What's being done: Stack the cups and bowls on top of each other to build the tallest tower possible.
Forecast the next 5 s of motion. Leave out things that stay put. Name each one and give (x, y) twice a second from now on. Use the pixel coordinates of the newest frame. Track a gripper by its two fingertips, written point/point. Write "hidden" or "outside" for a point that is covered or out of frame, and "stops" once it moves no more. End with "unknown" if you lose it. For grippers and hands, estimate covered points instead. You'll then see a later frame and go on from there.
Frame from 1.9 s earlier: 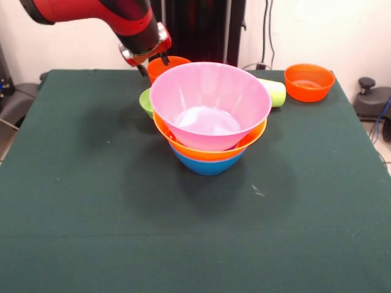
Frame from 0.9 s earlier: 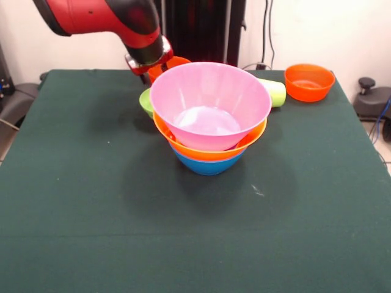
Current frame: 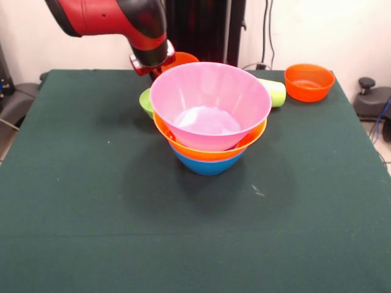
small orange bowl: (177, 69) (173, 66) (170, 43) (157, 15) (157, 2) (163, 10) (170, 23) (181, 42) (201, 62) (207, 73) (201, 78)
gripper: (161, 80)/(161, 80) (157, 77)/(157, 77) (154, 56)/(154, 56) (141, 26)/(141, 26) outside (137, 6)/(137, 6) (143, 29)/(143, 29) (151, 49)/(151, 49) (173, 72)/(173, 72) (181, 85)/(181, 85) (178, 90)/(178, 90)

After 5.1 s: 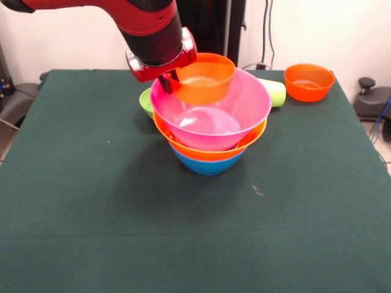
small orange bowl: (200, 79) (206, 84) (218, 90) (212, 113) (207, 119) stops
gripper: (176, 90)/(176, 90) (177, 94)/(177, 94) (188, 101)/(188, 101) (190, 101)/(183, 103) (188, 97)/(165, 103) (192, 84)/(168, 91) (219, 29)/(194, 37) (252, 9)/(228, 18) (297, 52)/(275, 60) (312, 83)/(291, 88) (301, 93)/(281, 96)

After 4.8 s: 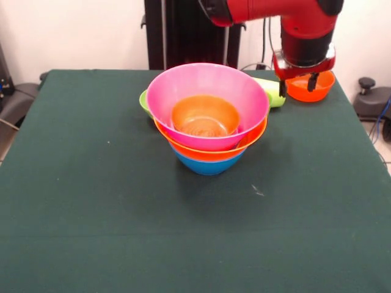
gripper: (308, 91)/(288, 95) (297, 84)/(277, 88) (307, 63)/(287, 68) (315, 68)/(295, 73) (324, 79)/(306, 84) (310, 82)/(291, 87) (293, 84)/(273, 88) (295, 83)/(275, 87) (302, 80)/(283, 85) (298, 75)/(281, 80) (298, 76)/(282, 82)

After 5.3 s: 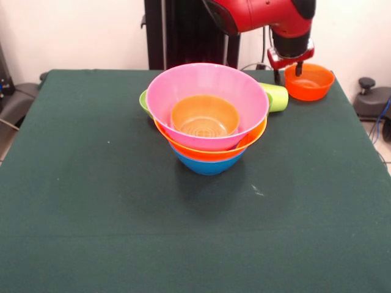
small orange bowl: (309, 82) (303, 76) (304, 67) (304, 67) (311, 67) (327, 49) (337, 23) hidden hidden (206, 37) (210, 48)
gripper: (297, 75)/(282, 80) (296, 74)/(280, 78) (286, 75)/(280, 75) (285, 75)/(282, 75) (288, 71)/(288, 71) (302, 52)/(302, 52) (305, 5)/(305, 5) outside (185, 7)/(185, 7) (178, 36)/(178, 36) (184, 49)/(184, 49)

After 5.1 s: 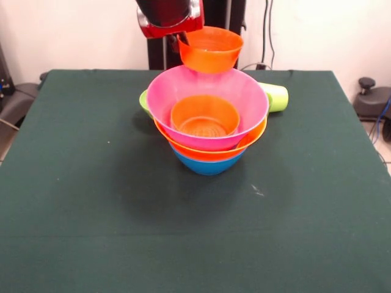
small orange bowl: (210, 49) (210, 62) (217, 77) (222, 88) (225, 94) (214, 86) (203, 81) (195, 91) (195, 107) (199, 108) (199, 108)
gripper: (184, 49)/(184, 49) (183, 60)/(183, 60) (188, 79)/(188, 79) (198, 94)/(198, 94) (196, 95)/(196, 95) (184, 87)/(184, 87) (170, 81)/(170, 81) (169, 81)/(169, 81) (182, 80)/(157, 82) stops

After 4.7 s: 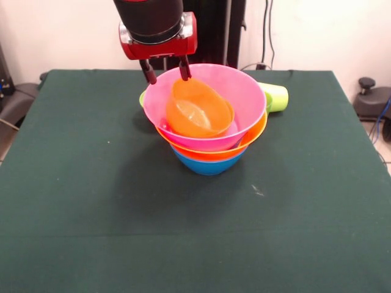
small orange bowl: (201, 118) (202, 118) (212, 118) (219, 119) stops
small orange bowl: (199, 108) (200, 108) (212, 110) (220, 113) stops
large pink bowl: (205, 107) (205, 107) (213, 108) (216, 108) stops
gripper: (184, 80)/(159, 82) (185, 81)/(160, 83) (202, 94)/(177, 98) (213, 110)/(189, 114) (211, 111)/(187, 115) (204, 83)/(179, 87) (202, 44)/(176, 46) (170, 32)/(143, 33) (127, 39)/(101, 38) (134, 52)/(109, 52) (131, 49)/(106, 49)

